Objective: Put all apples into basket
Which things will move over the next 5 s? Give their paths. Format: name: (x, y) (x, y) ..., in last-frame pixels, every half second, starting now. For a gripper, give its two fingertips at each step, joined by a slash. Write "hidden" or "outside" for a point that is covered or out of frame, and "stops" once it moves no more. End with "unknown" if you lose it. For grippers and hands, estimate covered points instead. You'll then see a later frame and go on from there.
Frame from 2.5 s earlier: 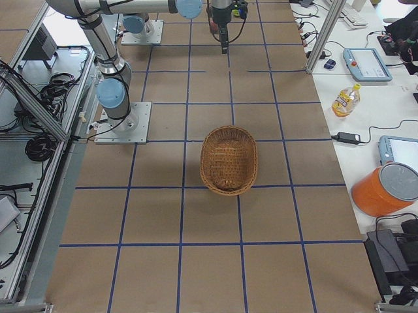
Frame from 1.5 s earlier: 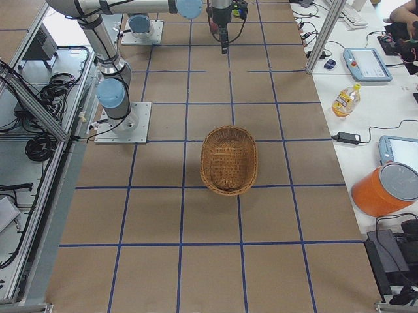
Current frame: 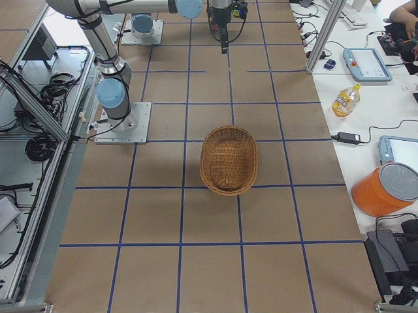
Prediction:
red apple: (216, 27) (216, 26) hidden hidden hidden (234, 67) stops
robot's left gripper: (215, 17)/(214, 24) (215, 21)/(215, 27) (220, 24)/(221, 29) (221, 46)/(223, 51) (226, 59)/(229, 64) (232, 51)/(234, 58) (235, 22)/(236, 29) outside/(224, 6) (213, 1)/(213, 7) (211, 6)/(211, 11) (213, 5)/(213, 10)

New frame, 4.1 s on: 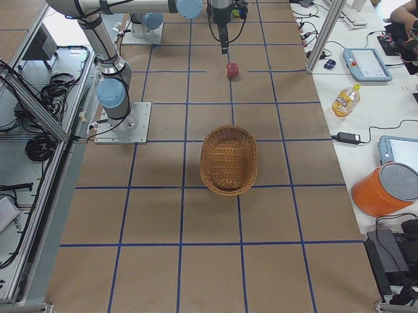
robot's left gripper: (212, 3)/(212, 9) (211, 6)/(211, 12) (214, 5)/(214, 9) (222, 13)/(223, 17) (229, 19)/(232, 24) (229, 23)/(232, 28) (229, 26)/(232, 31) (230, 29)/(233, 34) stops
robot's right gripper: (222, 41)/(225, 53) (222, 41)/(225, 53) (222, 41)/(225, 53) (222, 41)/(224, 53) (222, 41)/(224, 53) (222, 41)/(225, 53) (222, 41)/(225, 53) (230, 40)/(230, 54) (236, 46)/(236, 59) (235, 59)/(235, 70) (231, 61)/(232, 72)

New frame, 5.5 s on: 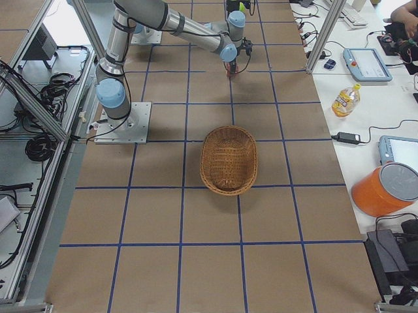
red apple: (232, 69) (238, 77) (240, 112) (240, 142) (239, 159) (238, 177) stops
robot's left gripper: (231, 29)/(233, 34) (230, 35)/(233, 40) (228, 52)/(231, 57) (227, 60)/(231, 66) (240, 36)/(245, 42) (239, 1)/(243, 6) outside/(237, 5) (235, 2)/(235, 8) (236, 4)/(236, 10) stops
robot's right gripper: (230, 63)/(231, 73) (236, 67)/(236, 77) (242, 104)/(243, 115) (236, 148)/(239, 162) (234, 159)/(237, 177) (234, 138)/(238, 155) (238, 88)/(237, 101) (239, 57)/(235, 68) (237, 54)/(233, 65) (234, 56)/(233, 67) (232, 60)/(232, 71)

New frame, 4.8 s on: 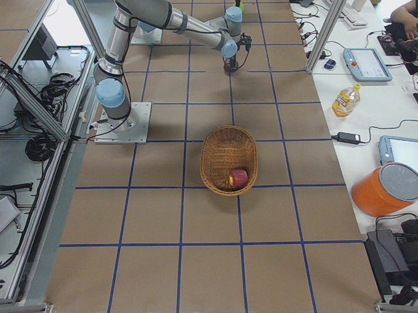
dark purple apple: (231, 65) (233, 65) (235, 68) (236, 99) (237, 129) (238, 154) stops
green apple: (238, 9) (242, 10) (244, 13) (241, 32) (237, 51) (234, 67) hidden hidden hidden hidden (233, 66)
robot's left gripper: (237, 6)/(237, 12) (239, 6)/(238, 10) (244, 10)/(244, 14) (244, 28)/(246, 31) (236, 52)/(239, 57) (234, 59)/(238, 66) (239, 36)/(244, 42) outside/(231, 5) outside stops
robot's right gripper: (232, 59)/(232, 69) (231, 60)/(231, 70) (237, 63)/(237, 72) (234, 101)/(236, 113) (234, 139)/(238, 153) (235, 143)/(242, 159) (232, 124)/(239, 141) (236, 83)/(239, 97) (235, 60)/(235, 72) stops

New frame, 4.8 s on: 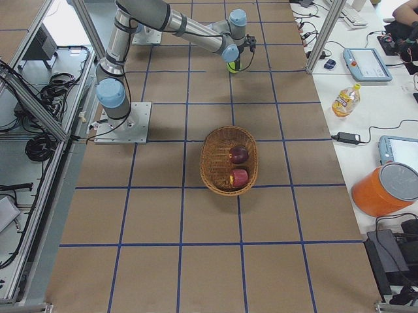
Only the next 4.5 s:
green apple: (233, 67) (232, 65) (232, 64) (232, 63) (236, 79) (239, 108) (234, 128) (225, 141) stops
robot's right gripper: (236, 58)/(237, 70) (233, 59)/(234, 71) (232, 59)/(233, 70) (232, 58)/(233, 68) (241, 66)/(242, 77) (242, 101)/(245, 112) (233, 129)/(238, 142) (229, 129)/(235, 143) (223, 107)/(226, 122) (219, 62)/(214, 76)

